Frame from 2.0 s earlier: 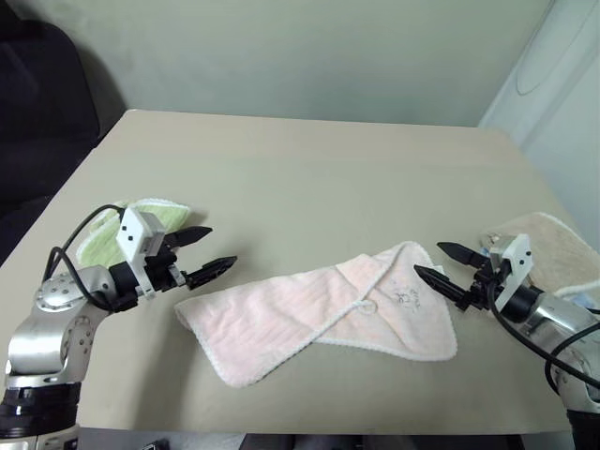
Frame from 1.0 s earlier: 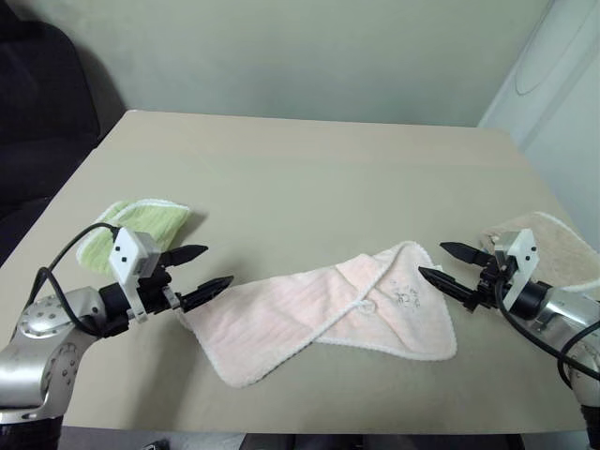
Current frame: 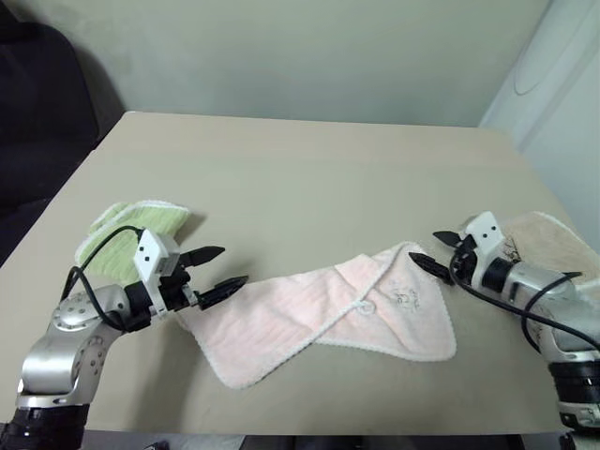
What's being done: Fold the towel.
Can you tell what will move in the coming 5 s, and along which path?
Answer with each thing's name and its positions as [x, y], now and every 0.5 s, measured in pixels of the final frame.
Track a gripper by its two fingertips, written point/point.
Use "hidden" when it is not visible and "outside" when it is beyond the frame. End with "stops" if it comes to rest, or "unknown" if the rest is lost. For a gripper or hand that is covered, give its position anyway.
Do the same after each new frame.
pink towel: [323, 309] [323, 308] [323, 307] [323, 306] [323, 307] [328, 306] [337, 304] [329, 269] [342, 254] [348, 269] [348, 248]
left gripper: [225, 248]/[249, 276] [231, 256]/[249, 289] [238, 264]/[249, 304] [245, 273]/[248, 319] [264, 330]/[241, 384] [264, 335]/[242, 373] [260, 297]/[258, 308] [239, 215]/[241, 219] [210, 245]/[212, 248] [213, 241]/[215, 244] [213, 212]/[215, 215]
right gripper: [432, 233]/[408, 252] [420, 234]/[402, 248] [413, 236]/[403, 245] [407, 239]/[403, 242] [405, 238]/[401, 241] [409, 240]/[405, 243] [413, 242]/[409, 244] [443, 220]/[441, 223] [483, 222]/[480, 225] [477, 250]/[474, 253] [479, 233]/[476, 236]

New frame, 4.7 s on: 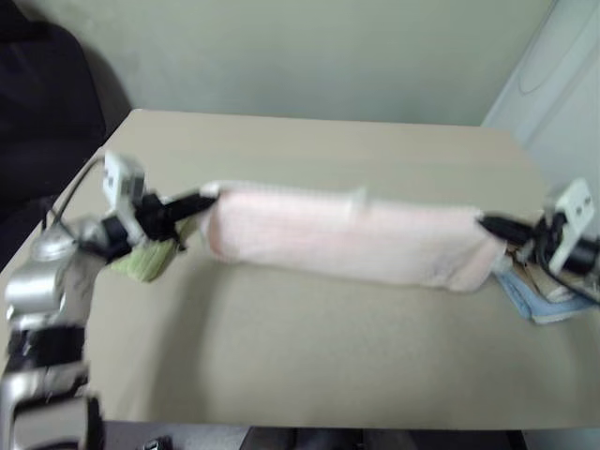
pink towel: [349, 237] [347, 254] [346, 272] [343, 278] [342, 280] [341, 278] [343, 277] [348, 275] [353, 272] [346, 267] [332, 274]
left gripper: [217, 196]/[218, 199] [211, 222]/[213, 225] [206, 249]/[208, 252] [226, 240]/[228, 242] [234, 238]/[241, 247] [219, 224]/[234, 243] [216, 227]/[231, 245] [228, 237]/[242, 256] [240, 247]/[253, 268] [244, 245]/[258, 266] [245, 246]/[260, 265]
right gripper: [479, 217]/[476, 220] [479, 243]/[475, 246] [478, 269]/[475, 272] [461, 268]/[457, 271] [457, 261]/[447, 270] [471, 268]/[459, 280] [479, 291]/[475, 292] [473, 279]/[469, 278] [468, 268]/[463, 264] [433, 240]/[429, 236] [413, 254]/[409, 252]

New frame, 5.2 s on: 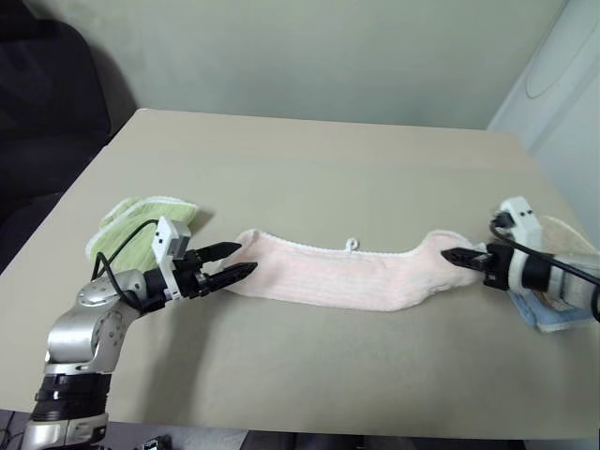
left gripper: [243, 245]/[258, 263] [256, 240]/[271, 260] [255, 249]/[270, 268] [257, 250]/[272, 269] [258, 249]/[273, 268] [260, 248]/[275, 266] [263, 246]/[277, 265] [265, 245]/[279, 264] [266, 244]/[281, 264] [267, 244]/[282, 263] [268, 239]/[283, 259]
right gripper: [444, 254]/[441, 251] [460, 290]/[452, 283] [490, 293]/[484, 285] [469, 313]/[461, 302] [458, 315]/[442, 287] [453, 305]/[444, 288] [446, 285]/[440, 277] [432, 273]/[428, 270] [409, 266]/[402, 271] [385, 260]/[376, 273] [400, 260]/[395, 265]

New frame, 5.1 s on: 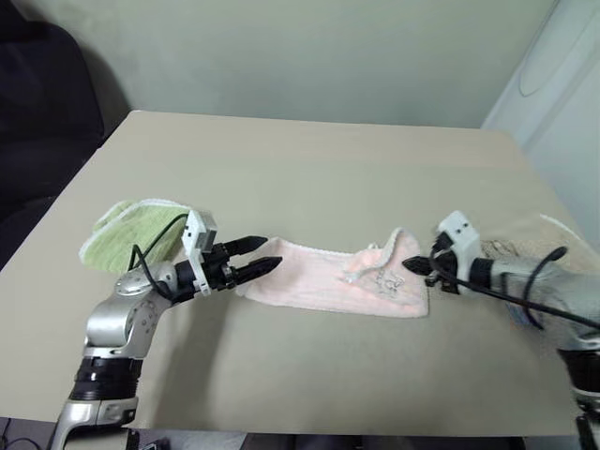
pink towel: [337, 279] [336, 280] [336, 280] [333, 280] [334, 280] [335, 280] [338, 280] [338, 279] [343, 264] [369, 270] [371, 278]
left gripper: [268, 238]/[283, 258] [268, 242]/[282, 261] [262, 237]/[277, 256] [195, 222]/[202, 220] [221, 251]/[229, 239] [247, 279]/[257, 259] [258, 285]/[269, 264] [260, 277]/[265, 266] [275, 225]/[278, 219] [366, 248]/[368, 246] [393, 284]/[397, 293]
right gripper: [405, 261]/[401, 262] [368, 278]/[366, 282] [371, 271]/[367, 273] [384, 243]/[381, 246] [373, 239]/[369, 241] [361, 235]/[357, 237] [358, 229]/[355, 231] [364, 222]/[360, 225] [394, 213]/[390, 215] [416, 213]/[412, 215] [425, 213]/[421, 215]

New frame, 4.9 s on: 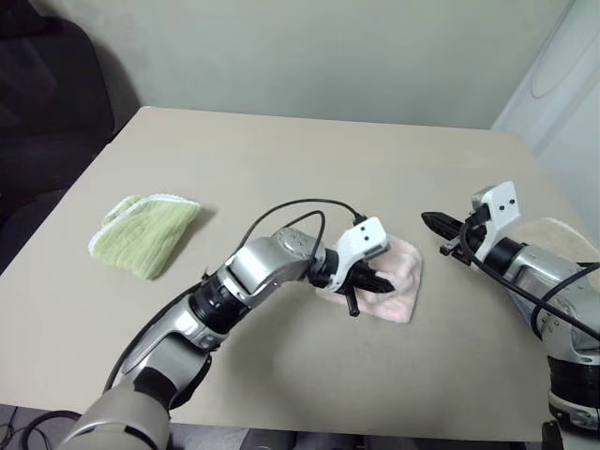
pink towel: [371, 278] [371, 278] [371, 278] [379, 282] [380, 281] [382, 282] [385, 282] [391, 284] [397, 287] [402, 289] [408, 292]
left gripper: [393, 286]/[395, 290] [392, 275]/[407, 306] [366, 215]/[386, 238] [352, 249]/[357, 256] [347, 243]/[349, 246] [347, 230]/[350, 232] [358, 261]/[361, 263] [365, 273]/[369, 276] [358, 267]/[363, 270] [369, 276]/[378, 281] [369, 276]/[387, 296]
right gripper: [425, 213]/[421, 216] [425, 212]/[422, 214] [417, 215]/[414, 217] [397, 273]/[393, 276] [398, 271]/[394, 273] [419, 247]/[411, 250] [434, 241]/[420, 246] [441, 242]/[423, 248] [440, 245]/[421, 251] stops

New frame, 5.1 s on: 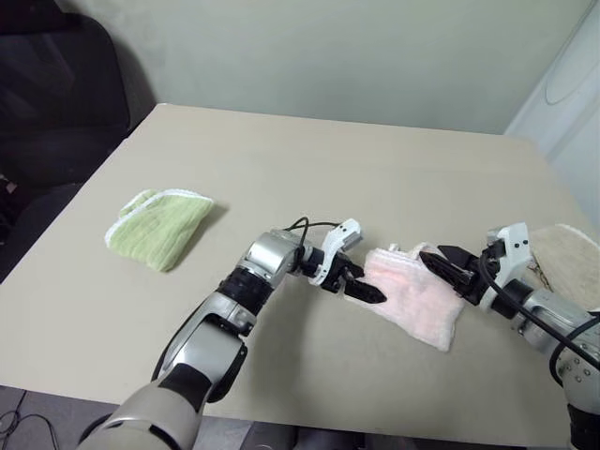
pink towel: [410, 293] [407, 292] [389, 275] [342, 243] [298, 223] [290, 217] [294, 218] [295, 217] [295, 217] [291, 218] [275, 204]
left gripper: [367, 274]/[387, 300] [370, 278]/[383, 293] [357, 270]/[362, 272] [312, 243]/[317, 242] [269, 229]/[275, 226] [263, 228]/[271, 221] [270, 234]/[284, 227] [274, 230]/[291, 224] [275, 230]/[291, 224] [269, 233]/[280, 227] [255, 214]/[261, 208]
right gripper: [437, 246]/[418, 251] [437, 243]/[419, 249] [440, 239]/[422, 244] [445, 232]/[427, 236] [445, 225]/[426, 230] [437, 224]/[419, 229] [431, 225]/[413, 230] [426, 229]/[409, 234] stops

